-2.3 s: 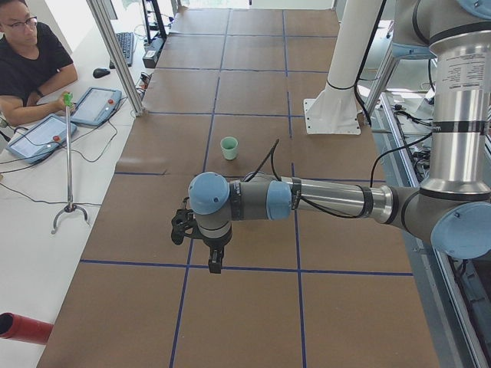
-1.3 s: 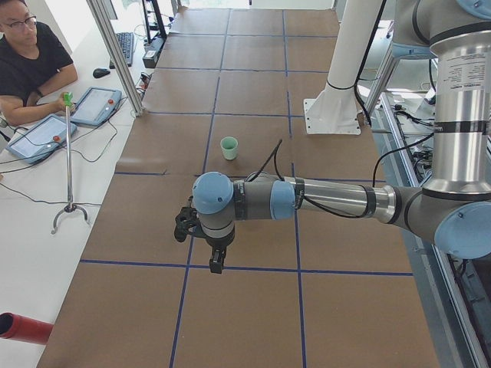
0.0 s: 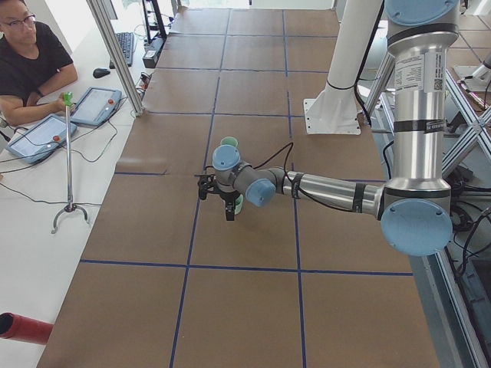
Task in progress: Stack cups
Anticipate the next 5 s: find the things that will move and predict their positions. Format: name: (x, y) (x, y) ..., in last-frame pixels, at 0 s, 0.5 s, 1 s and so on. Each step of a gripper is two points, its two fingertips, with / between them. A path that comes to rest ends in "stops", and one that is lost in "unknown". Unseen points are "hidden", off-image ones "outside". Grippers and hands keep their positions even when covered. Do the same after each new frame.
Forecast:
light green cup: (234, 202) (234, 198) (235, 194) (230, 178) (220, 145) (222, 138) (224, 133) (225, 134) (226, 136) (227, 141) (229, 145)
robot gripper: (230, 221)/(231, 213) (232, 214)/(232, 206) (233, 207)/(233, 199) (231, 187)/(231, 180) (225, 149)/(223, 144) (228, 142)/(226, 137) (231, 135)/(228, 131) (232, 136)/(229, 133) (233, 138)/(229, 134) (234, 140)/(230, 136) (234, 155)/(231, 150)

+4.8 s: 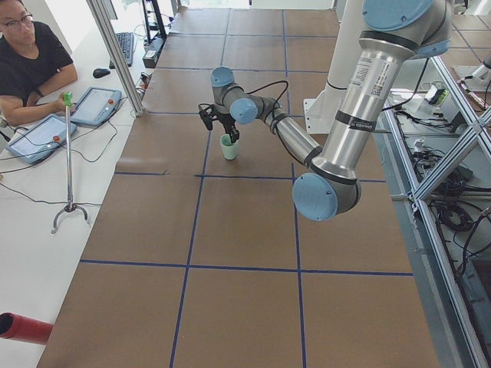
robot gripper: (235, 142)/(231, 137) (233, 180)/(231, 174) (231, 219)/(231, 212) (230, 249)/(231, 241) (229, 263)/(230, 256) (229, 272)/(230, 264) (229, 274)/(230, 266) (229, 275)/(230, 268) stops

